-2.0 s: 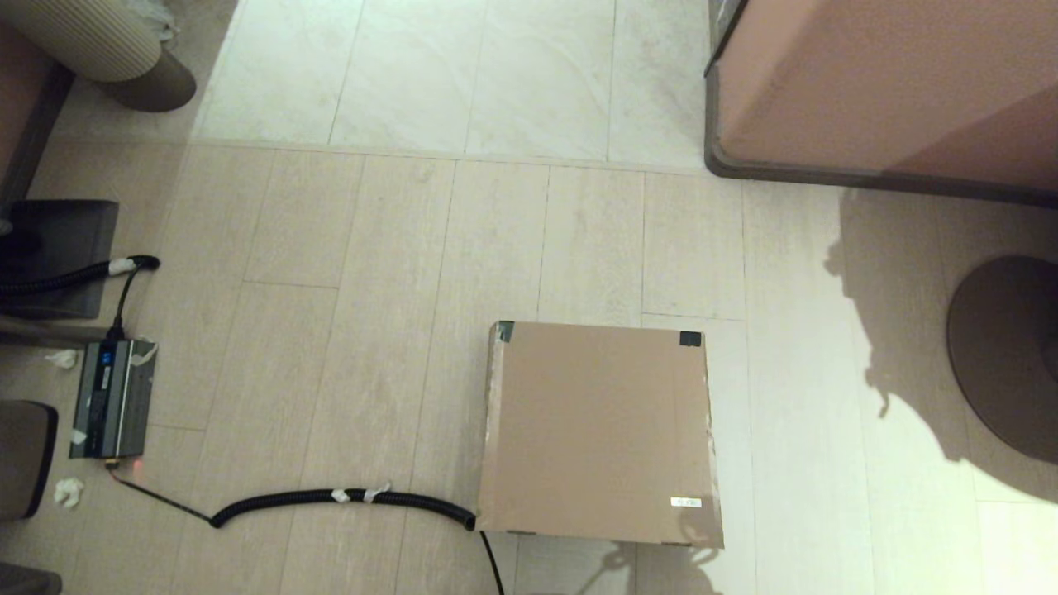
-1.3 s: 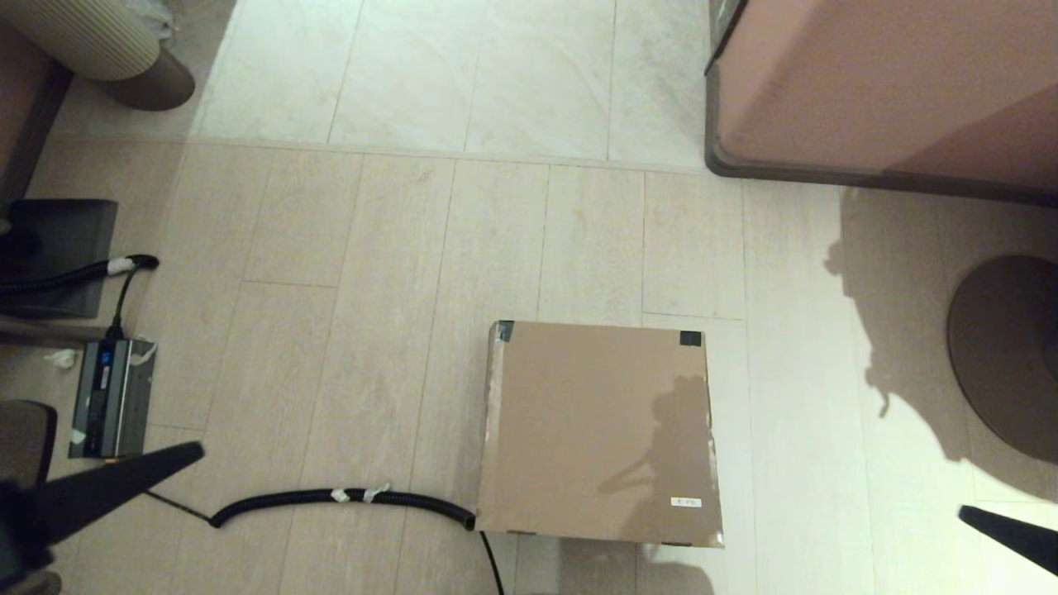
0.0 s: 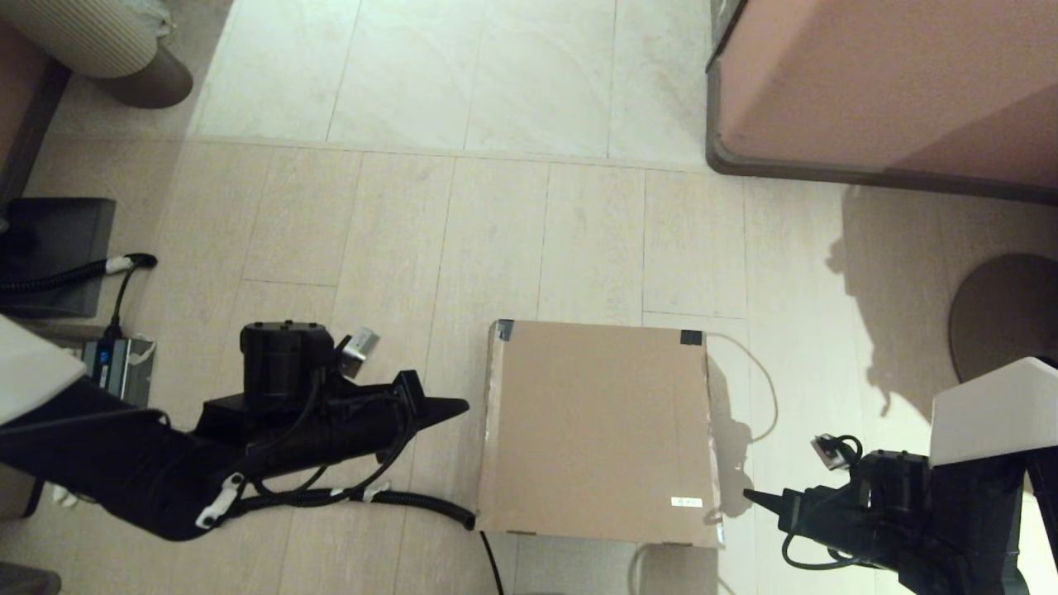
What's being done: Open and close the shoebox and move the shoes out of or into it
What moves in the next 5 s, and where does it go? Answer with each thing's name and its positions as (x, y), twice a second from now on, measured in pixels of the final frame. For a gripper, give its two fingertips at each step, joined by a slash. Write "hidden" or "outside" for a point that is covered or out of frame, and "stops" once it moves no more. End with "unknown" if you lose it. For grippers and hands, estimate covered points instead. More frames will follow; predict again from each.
brown cardboard shoebox: (598, 433) (598, 433) (598, 433) (597, 433) (596, 432) (595, 431) (595, 431) (595, 431) (593, 427) (590, 416) (586, 394)
robot's left gripper: (457, 413)/(458, 412) (470, 411)/(471, 410) (467, 415)/(469, 414) (464, 404)/(466, 402) (460, 403)/(462, 402) (422, 498)/(424, 497) (455, 521)/(458, 521) (464, 484)/(466, 484) (459, 465)/(462, 465) (450, 458)/(452, 457) (447, 468)/(449, 468)
robot's right gripper: (746, 492)/(747, 493) (738, 509)/(740, 509) (734, 504)/(736, 504) (714, 524)/(715, 524) (711, 506)/(713, 506) (750, 551)/(752, 551) (730, 567)/(733, 567) outside (690, 577)/(692, 576) (659, 522)/(661, 521) (640, 479)/(642, 478)

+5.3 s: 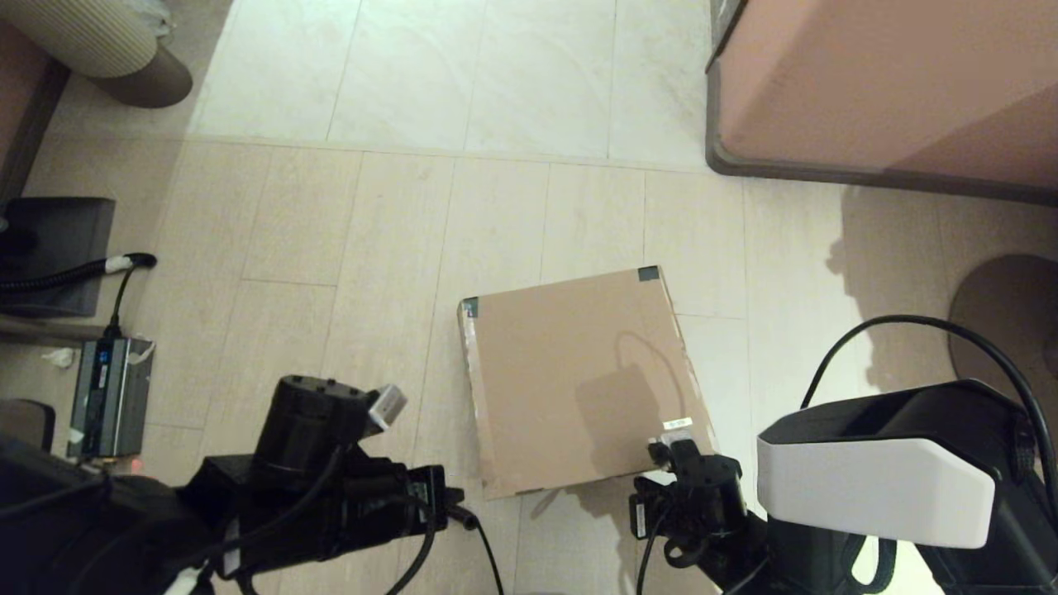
brown cardboard shoebox: (584, 382) (573, 359) (562, 337) (561, 335) (559, 333) (559, 329) (559, 327) (559, 327) (562, 327) (573, 327) (577, 326)
robot's left gripper: (449, 494)/(451, 494) (478, 523)/(480, 523) (476, 526)/(479, 526) (445, 483)/(447, 483) (392, 395)/(393, 394) (410, 342)/(411, 342) (435, 358)/(436, 357) (434, 363)/(435, 362) (451, 340)/(452, 339) (470, 319)/(472, 318) (465, 323)/(467, 322)
robot's right gripper: (637, 482)/(639, 481) (614, 458)/(616, 458) (596, 433)/(598, 433) (616, 454)/(618, 454) (668, 433)/(670, 434) (703, 363)/(705, 364) (724, 344)/(725, 344) (691, 327)/(693, 327) (671, 361)/(673, 361) (689, 415)/(690, 415) (704, 431)/(706, 431)

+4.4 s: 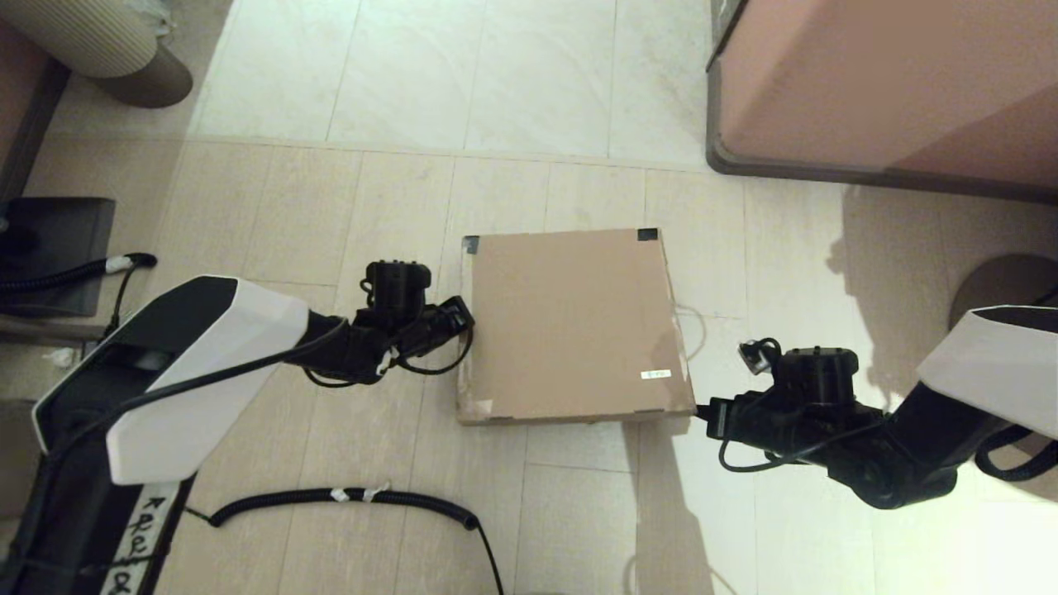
brown cardboard shoebox: (572, 327) (576, 326) (579, 326) (579, 325) (583, 323) (588, 315) (590, 302) (592, 290) (596, 277) (598, 257) (590, 225)
white sneaker: hidden hidden hidden hidden hidden hidden (557, 329) (558, 317) (560, 309) (558, 304) (555, 300)
white sneaker: hidden hidden hidden hidden hidden hidden (628, 331) (627, 318) (627, 308) (625, 300) (621, 291)
robot's left gripper: (466, 324)/(468, 323) (472, 318)/(474, 318) (446, 342)/(448, 341) (468, 343)/(469, 342) (476, 338)/(478, 337) (472, 304)/(474, 303) (468, 264)/(470, 263) (476, 219)/(478, 218) (460, 210)/(461, 208) (428, 198)/(429, 196) (472, 202)/(474, 200)
robot's right gripper: (685, 407)/(687, 407) (696, 436)/(698, 437) (709, 400)/(710, 400) (682, 395)/(683, 395) (690, 388)/(691, 389) (704, 362)/(705, 362) (715, 312)/(717, 313) (718, 261)/(719, 263) (720, 215)/(721, 217) (713, 186)/(714, 188) (704, 149)/(705, 151)

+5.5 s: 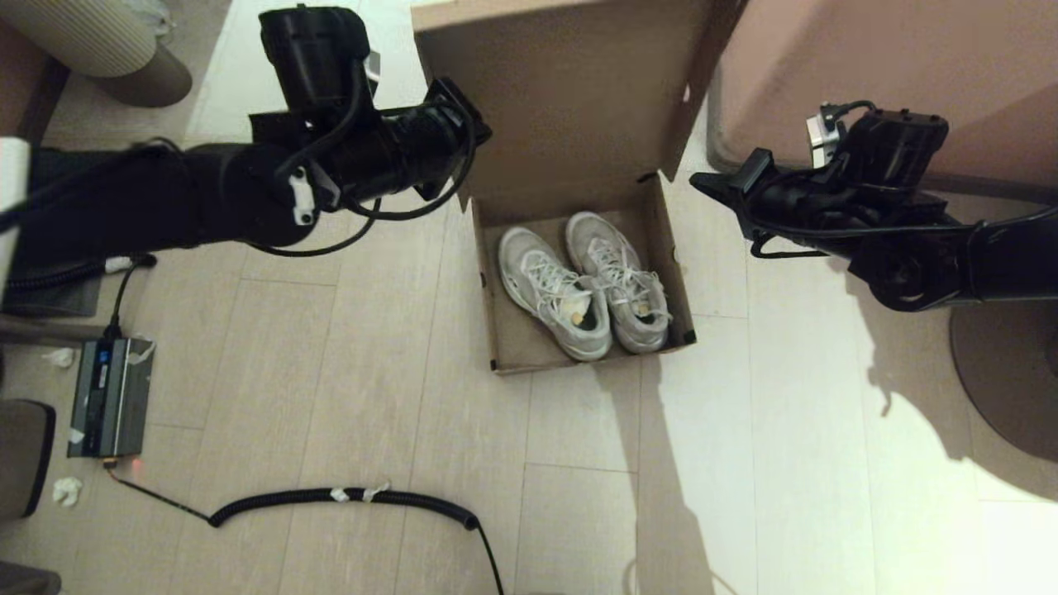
brown cardboard shoebox: (579, 190) (574, 216) (574, 223) (574, 223) (584, 240) (596, 257) (596, 259) (597, 259) (597, 263) (597, 268) (597, 271)
white sneaker: (554, 294) (554, 294) (554, 294) (554, 294) (560, 308) (566, 323) (567, 323) (567, 324) (566, 328) (565, 334) (564, 339)
white sneaker: (618, 283) (618, 283) (618, 283) (618, 283) (626, 302) (633, 322) (634, 324) (635, 326) (634, 329) (633, 335) (632, 340)
robot's left gripper: (492, 138)/(494, 136) (495, 144)/(496, 142) (488, 206)/(489, 205) (479, 203)/(480, 201) (472, 210)/(474, 208) (469, 206)/(471, 204) (465, 203)/(466, 201) (453, 206)/(454, 204) (447, 198)/(449, 196) stops
robot's right gripper: (695, 173)/(695, 174) (674, 260)/(675, 261) (681, 324)/(683, 325) (672, 335)/(674, 335) (656, 370)/(658, 369) (672, 418)/(674, 417) (668, 405)/(670, 404) (617, 376)/(618, 375) (593, 402)/(594, 402) (587, 434)/(589, 433) (596, 436)/(598, 435)

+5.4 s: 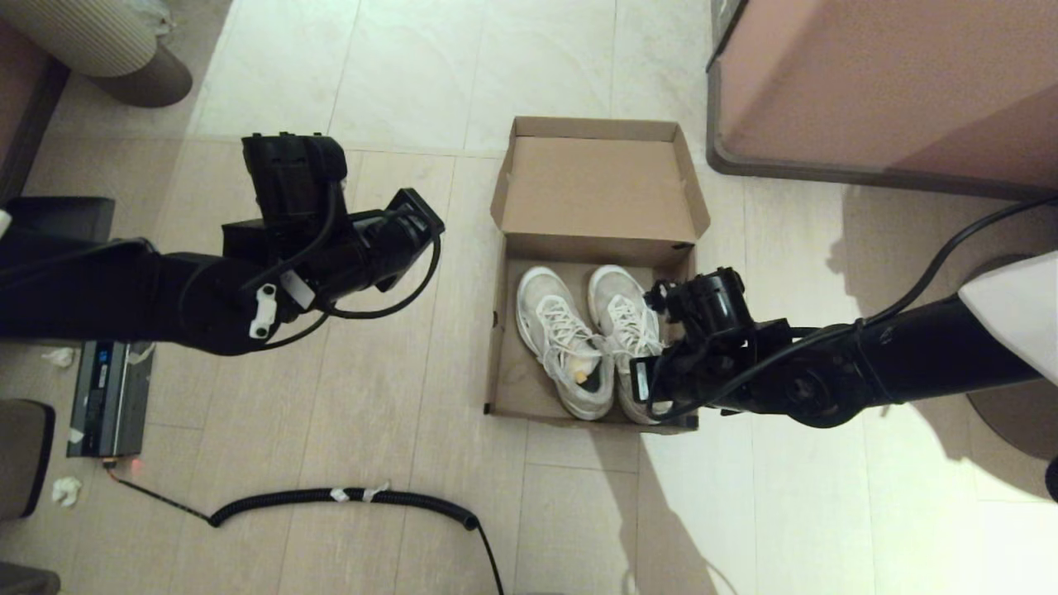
white sneaker: (564, 342) (564, 342) (564, 342) (565, 332) (578, 300) (672, 249) (770, 240) (770, 283) (773, 301) stops
white sneaker: (632, 344) (632, 344) (632, 344) (629, 339) (651, 316) (762, 278) (862, 275) (847, 317) (833, 334) stops
robot's left gripper: (438, 233)/(440, 231) (445, 255)/(447, 253) (448, 260)/(450, 259) (445, 255)/(447, 253) (416, 235)/(418, 234) (382, 254)/(384, 253) (355, 249)/(357, 247) (360, 251)/(361, 250) (355, 247)/(356, 245) (340, 239)/(341, 237) (351, 243)/(353, 241)
robot's right gripper: (637, 372)/(640, 372) (612, 362)/(649, 360) (593, 369)/(641, 364) (605, 365)/(616, 363) (611, 326)/(623, 326) (720, 261)/(735, 265) (840, 268)/(855, 272) (817, 312)/(838, 316) (799, 320)/(847, 329) (723, 278)/(784, 284) (603, 281)/(647, 282)

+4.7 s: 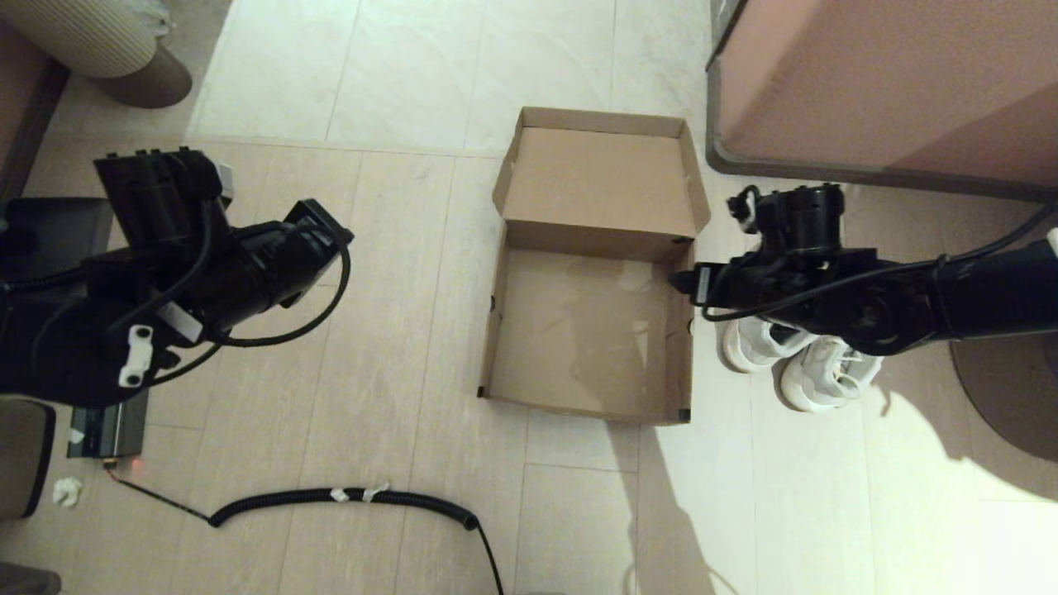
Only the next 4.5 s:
robot's left gripper: (344, 243)/(346, 241) (349, 240)/(351, 238) (348, 233)/(350, 232) (348, 236)/(349, 234) (347, 233)/(349, 231) (346, 232)/(348, 231) (341, 233)/(342, 231) (330, 245)/(332, 244) (313, 297)/(315, 295) (257, 369)/(259, 368)
robot's right gripper: (670, 273)/(732, 279) (580, 299)/(612, 299) (544, 346)/(546, 346) (544, 370)/(546, 370) (542, 395)/(544, 395) (536, 408)/(538, 407) (532, 422)/(534, 421) (551, 400)/(553, 399) (659, 362)/(662, 362) (796, 311)/(799, 312)

